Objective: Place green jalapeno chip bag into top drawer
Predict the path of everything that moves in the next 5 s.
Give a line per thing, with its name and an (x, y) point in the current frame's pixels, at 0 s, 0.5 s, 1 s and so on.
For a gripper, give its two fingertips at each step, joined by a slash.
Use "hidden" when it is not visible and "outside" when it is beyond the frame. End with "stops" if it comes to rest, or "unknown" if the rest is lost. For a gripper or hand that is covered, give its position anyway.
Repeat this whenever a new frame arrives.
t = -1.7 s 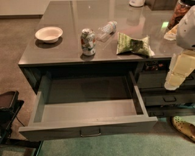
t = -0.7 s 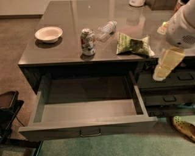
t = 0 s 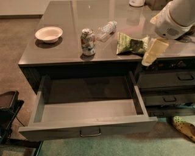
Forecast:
green jalapeno chip bag: (134, 45) (134, 45) (134, 45) (134, 45) (134, 45) (134, 45) (134, 45) (135, 48) (137, 51) (144, 49) (147, 48)
robot gripper: (145, 64)/(151, 22) (142, 58)/(150, 19) (137, 55)/(146, 21) (131, 55)/(141, 26) (127, 56)/(137, 29) (124, 56)/(133, 32) (123, 55)/(130, 34) (126, 56)/(129, 42) (129, 58)/(129, 50) (137, 53)/(136, 47) (139, 52)/(139, 46)

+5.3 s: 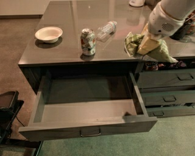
green jalapeno chip bag: (148, 49) (149, 57) (146, 65) (133, 75) (121, 86) (114, 87) (107, 87) (104, 89) (102, 91) (102, 92) (101, 94)
robot gripper: (140, 53)/(140, 46) (140, 61)/(139, 54) (137, 69)/(136, 61) (126, 80)/(125, 72) (116, 90)/(115, 84) (109, 90)/(108, 84) (102, 90)/(101, 85) (99, 92)/(99, 87) (97, 94)/(97, 89) (97, 95)/(97, 88) (99, 101)/(98, 81)

